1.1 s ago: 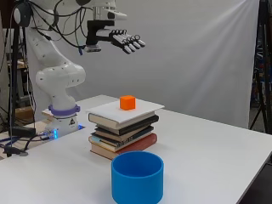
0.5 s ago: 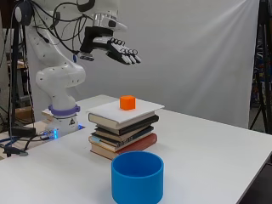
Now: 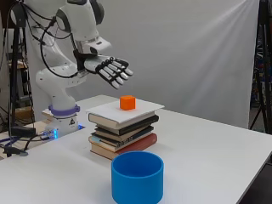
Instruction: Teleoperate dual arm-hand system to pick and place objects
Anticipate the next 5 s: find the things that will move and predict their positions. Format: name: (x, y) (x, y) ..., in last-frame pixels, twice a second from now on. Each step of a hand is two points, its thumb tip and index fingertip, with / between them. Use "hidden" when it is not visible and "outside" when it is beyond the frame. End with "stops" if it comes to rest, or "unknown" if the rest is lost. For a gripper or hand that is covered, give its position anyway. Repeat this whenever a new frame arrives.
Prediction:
orange cube: (128, 103) (125, 103) (123, 103) (121, 103) (121, 103) (119, 99) (121, 79) (126, 70) (127, 105) (133, 141) (135, 178)
five-fingered robot hand: (119, 71)/(132, 74) (122, 72)/(133, 73) (125, 73)/(135, 72) (129, 74)/(136, 71) (132, 76)/(147, 75) (125, 88)/(136, 87) (125, 75)/(132, 77) (130, 67)/(139, 71) (132, 101)/(141, 105) (145, 121)/(157, 124) (159, 117)/(178, 122)

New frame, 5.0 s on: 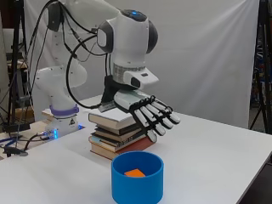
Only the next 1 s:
five-fingered robot hand: (159, 117)/(178, 122) (144, 84)/(159, 87) (128, 52)/(140, 52)

